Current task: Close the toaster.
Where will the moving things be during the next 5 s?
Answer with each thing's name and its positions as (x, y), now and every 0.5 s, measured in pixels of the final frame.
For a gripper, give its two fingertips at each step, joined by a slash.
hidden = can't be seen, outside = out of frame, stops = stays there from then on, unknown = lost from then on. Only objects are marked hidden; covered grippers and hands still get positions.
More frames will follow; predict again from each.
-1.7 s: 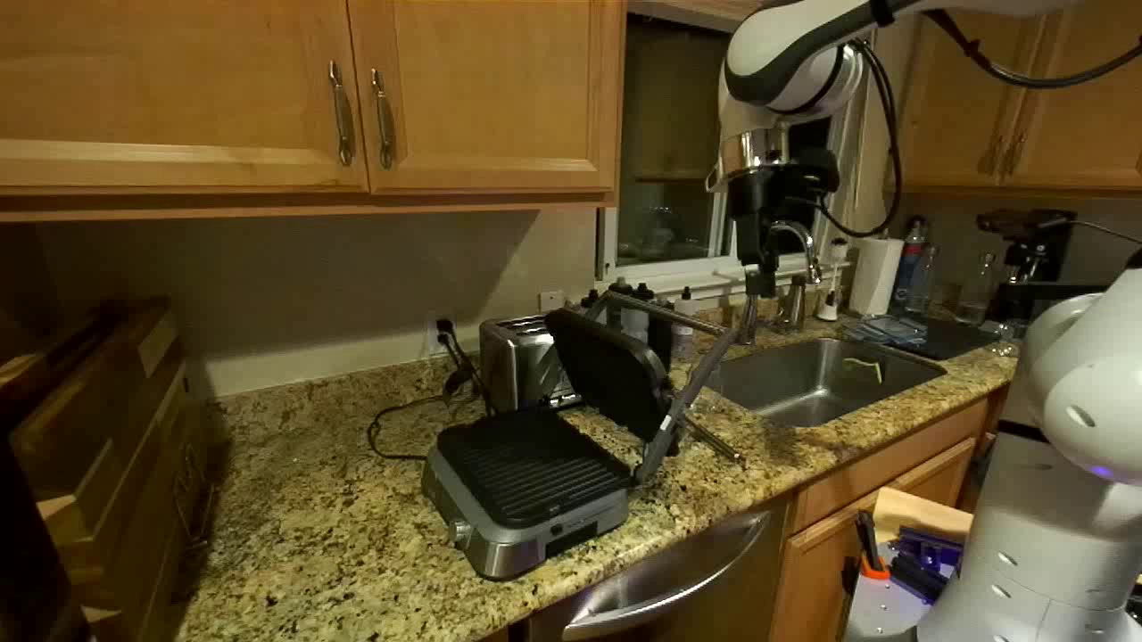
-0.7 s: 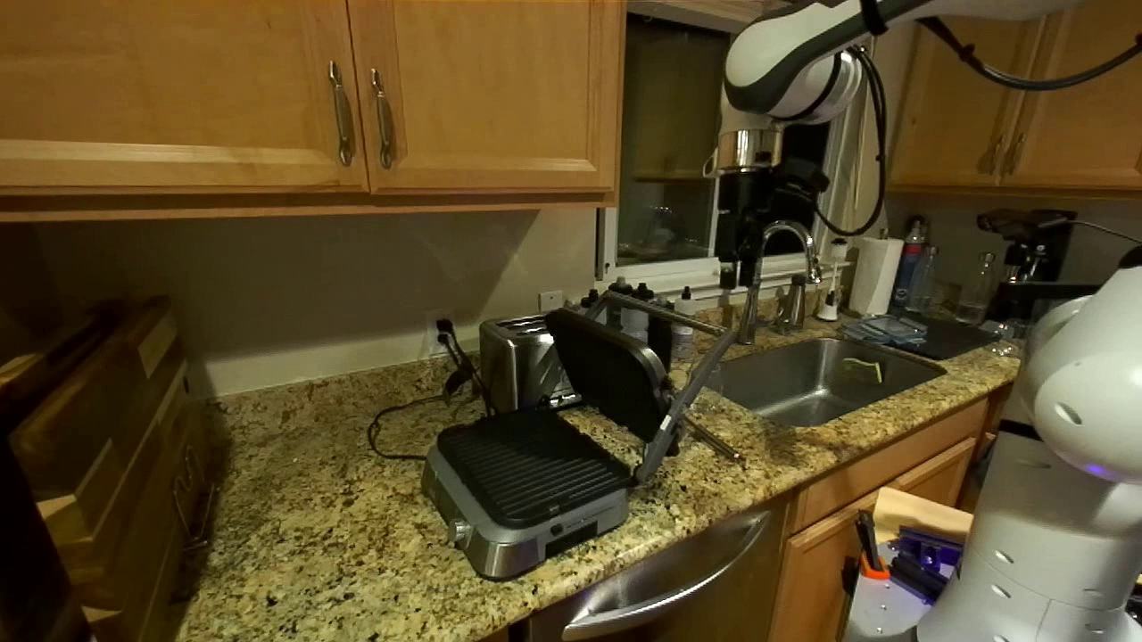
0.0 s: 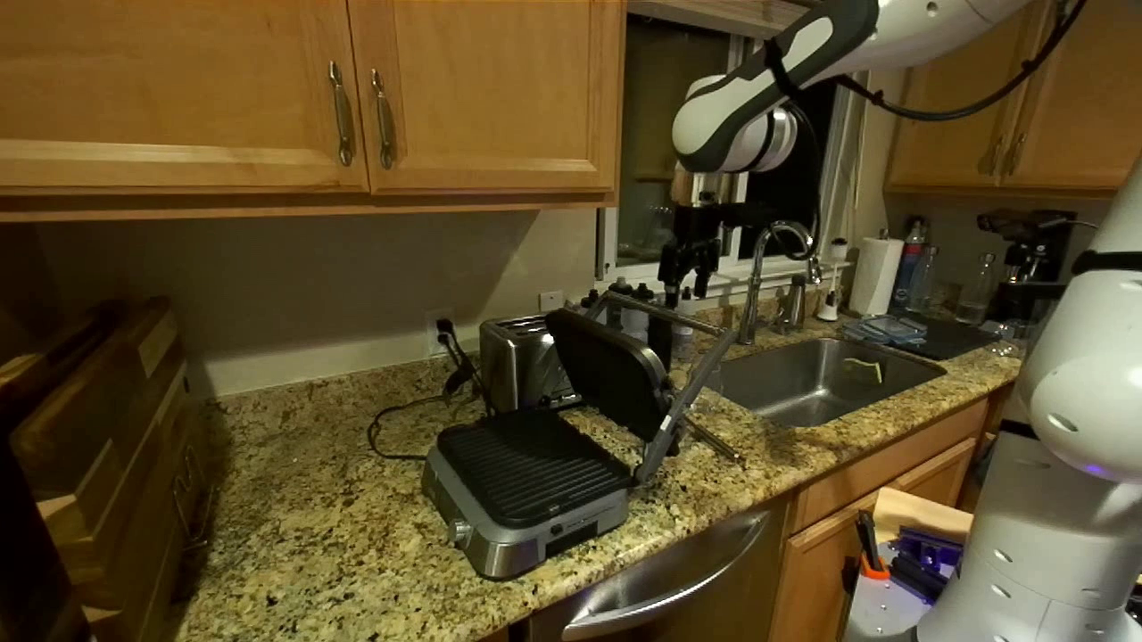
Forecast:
panini press lid with handle: (621, 373) (621, 373) (621, 373) (621, 373) (618, 371) (614, 369) (604, 366) (598, 366) (606, 366) (616, 369) (618, 371)
gripper: (700, 295)/(674, 305) (690, 305)/(662, 316) (692, 315)/(665, 325) (686, 323)/(670, 329) (679, 327)/(671, 329) (669, 319)/(661, 321) (646, 308)/(638, 311) (634, 306)/(626, 308) (650, 309)/(641, 312) (674, 321)/(666, 324) (680, 326)/(672, 328)

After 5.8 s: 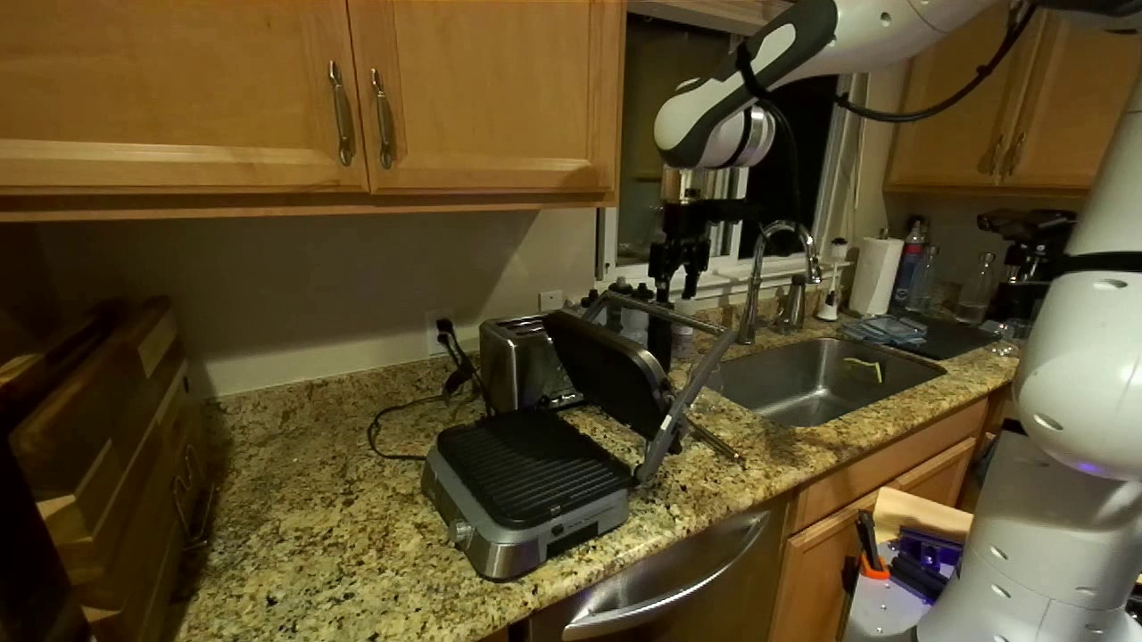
panini press lid with handle: (621, 373) (621, 373) (621, 373) (621, 373) (621, 373) (613, 369) (598, 366) (579, 371) (570, 379) (562, 388) (554, 399)
gripper: (689, 295)/(664, 302) (686, 313)/(659, 321) (685, 326)/(660, 333) (678, 331)/(667, 333) (671, 333)/(668, 333) (661, 326)/(658, 327) (628, 318)/(625, 318) (591, 326)/(589, 327) (588, 328)/(585, 329) (580, 331)/(577, 332) (539, 356)/(535, 357)

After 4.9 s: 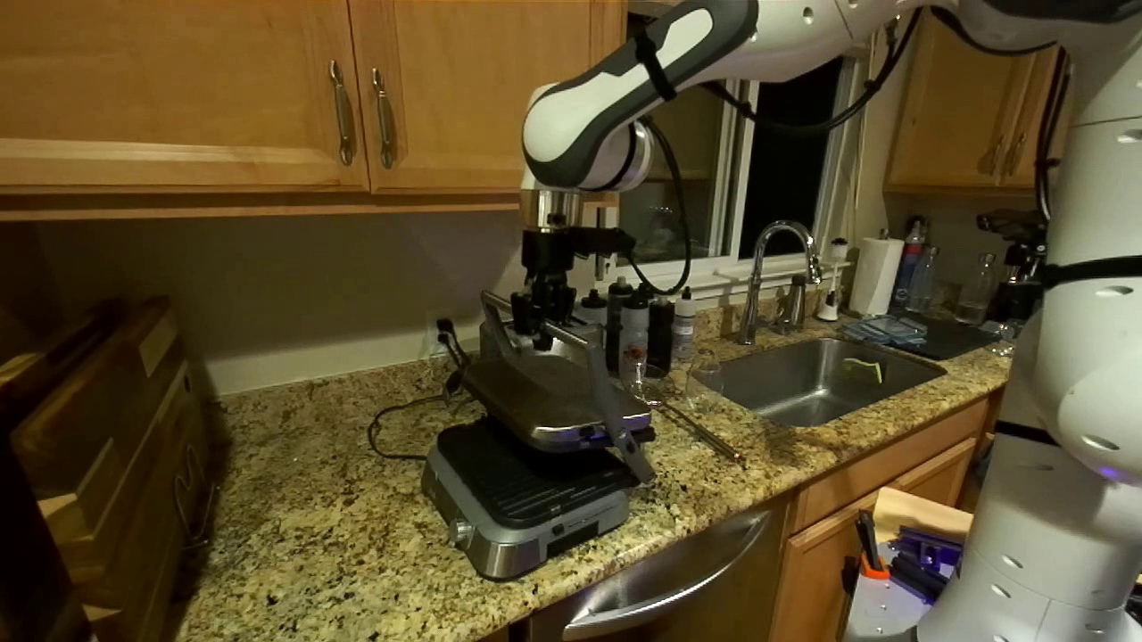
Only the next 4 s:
panini press lid with handle: (555, 396) (546, 417) (541, 433) (538, 442) stops
gripper: (544, 351)/(541, 353) (513, 382)/(509, 384) (495, 407)/(491, 409) (480, 435)/(476, 437) (472, 450)/(468, 453) (472, 450)/(467, 453) (473, 420)/(450, 433) (485, 361)/(449, 379) (538, 304)/(504, 317)

